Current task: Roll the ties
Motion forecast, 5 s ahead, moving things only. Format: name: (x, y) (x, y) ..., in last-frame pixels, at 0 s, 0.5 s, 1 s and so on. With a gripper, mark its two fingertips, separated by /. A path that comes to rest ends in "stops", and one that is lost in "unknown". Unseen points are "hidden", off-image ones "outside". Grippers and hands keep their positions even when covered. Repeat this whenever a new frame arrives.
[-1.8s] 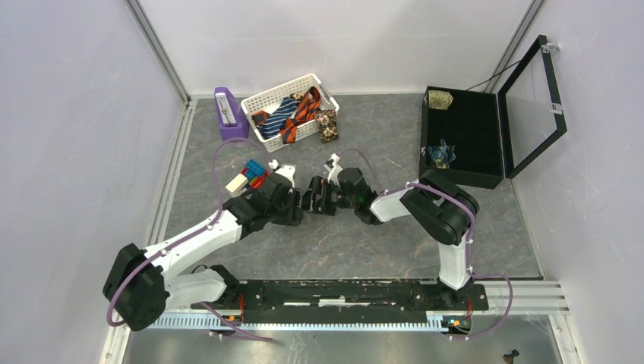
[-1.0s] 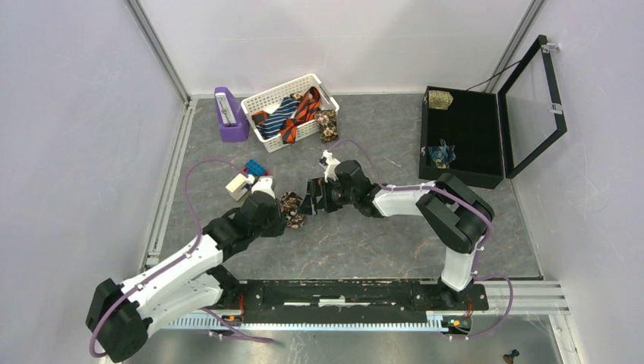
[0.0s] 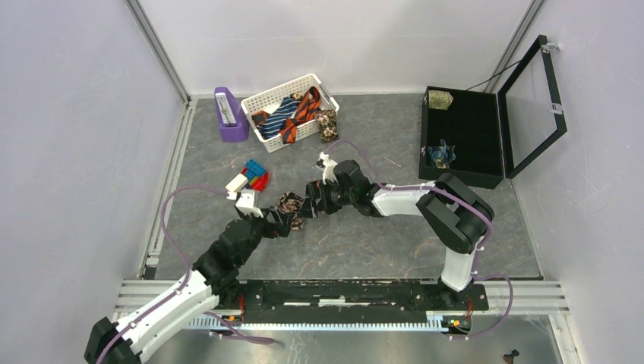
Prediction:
rolled dark floral tie: (291, 210) (291, 211) (291, 211) (289, 211) (288, 212) (286, 214) (285, 216) (285, 217) (284, 218) stops
robot's left gripper: (270, 209)/(292, 211) (272, 204)/(292, 208) (269, 206)/(287, 209) (270, 221)/(284, 219) (270, 219)/(280, 216) (271, 216)/(279, 214) (260, 209)/(281, 201) (251, 222)/(271, 209) (258, 210)/(277, 195) (262, 197)/(279, 183) (263, 195)/(278, 182)
robot's right gripper: (298, 215)/(315, 209) (297, 215)/(314, 208) (297, 215)/(313, 207) (292, 218)/(306, 209) (285, 215)/(296, 202) (288, 227)/(294, 210) (286, 227)/(294, 208) (279, 227)/(290, 207) (277, 228)/(289, 209) (273, 229)/(288, 211) (270, 227)/(288, 211)

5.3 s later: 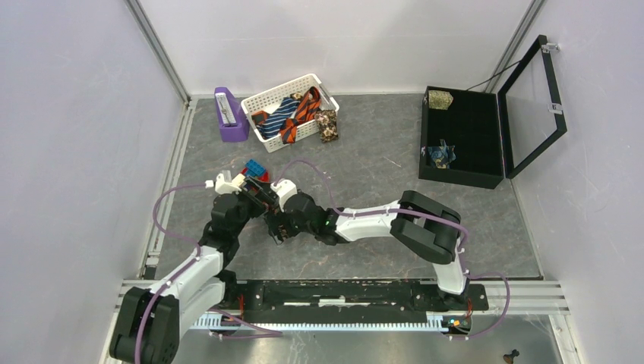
rolled dark floral tie: (281, 223) (284, 219) (289, 213) (300, 192) (323, 192) (327, 205) (326, 205) (330, 207) (330, 215) (326, 223) (322, 223)
robot's left gripper: (265, 196)/(280, 184) (265, 196)/(279, 185) (263, 197)/(279, 187) (269, 188)/(285, 188) (301, 191)/(309, 204) (319, 194)/(323, 213) (312, 193)/(321, 213) (321, 200)/(330, 219) (328, 205)/(331, 220) (331, 211)/(334, 228) (318, 215)/(325, 243)
robot's right gripper: (270, 230)/(290, 214) (276, 223)/(295, 211) (289, 221)/(298, 215) (302, 204)/(309, 199) (325, 203)/(330, 197) (328, 216)/(329, 208) (330, 213)/(331, 205) (328, 217)/(328, 210) (331, 226)/(328, 217) (325, 236)/(323, 228) (324, 235)/(323, 228)

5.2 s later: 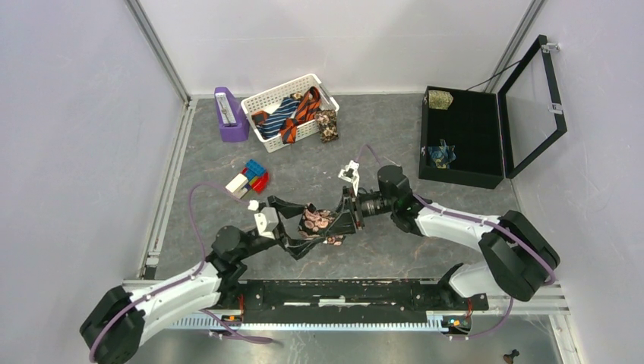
rolled dark floral tie: (321, 223) (345, 208) (360, 190) (369, 187) (381, 178) (392, 170) (434, 170) (467, 178) (469, 178) (466, 175) (463, 169)
robot's left gripper: (313, 207)/(324, 235) (304, 186)/(319, 215) (344, 183)/(356, 210) (362, 177)/(373, 206) (354, 179)/(368, 205) (337, 173)/(356, 195) (315, 177)/(335, 198) (292, 190)/(315, 209) (284, 192)/(307, 210) stops
robot's right gripper: (325, 233)/(325, 228) (344, 214)/(346, 211) (358, 195)/(358, 194) (363, 193)/(362, 193) (362, 191)/(362, 189) (371, 179)/(374, 178) (434, 166)/(439, 170) (468, 179)/(474, 185) (463, 182)/(469, 189) (458, 170)/(465, 177) (460, 164)/(467, 171)

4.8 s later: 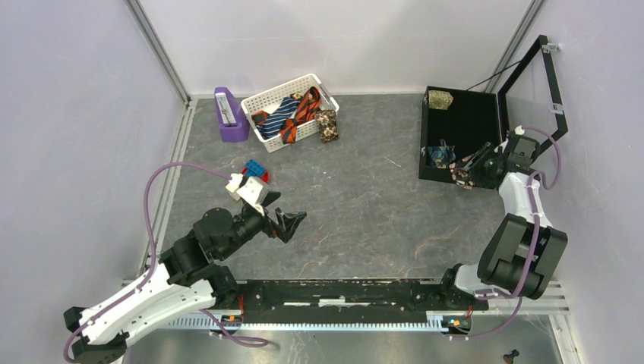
rolled dark floral tie: (464, 173) (462, 161) stops
robot's right gripper: (459, 167)/(466, 174) (458, 158)/(465, 164) (462, 161)/(470, 166) (464, 156)/(473, 161) (451, 158)/(476, 169) (457, 147)/(483, 159) (460, 150)/(485, 162) (455, 158)/(480, 170) (462, 149)/(488, 160) (465, 152)/(479, 158) (459, 159)/(469, 163)

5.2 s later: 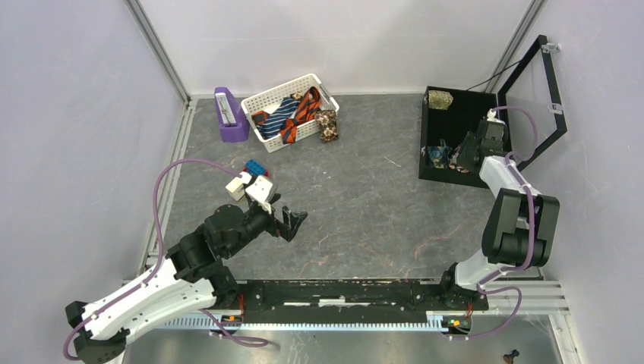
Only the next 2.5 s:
robot's left gripper: (282, 195)/(307, 212) (282, 195)/(307, 212) (282, 195)/(306, 211) (271, 190)/(299, 201) (254, 183)/(285, 190) (248, 184)/(279, 189)
robot's right gripper: (459, 161)/(470, 166) (459, 161)/(472, 167) (459, 144)/(483, 153) (419, 139)/(443, 137) (368, 192)/(383, 176) (365, 208)/(380, 193)

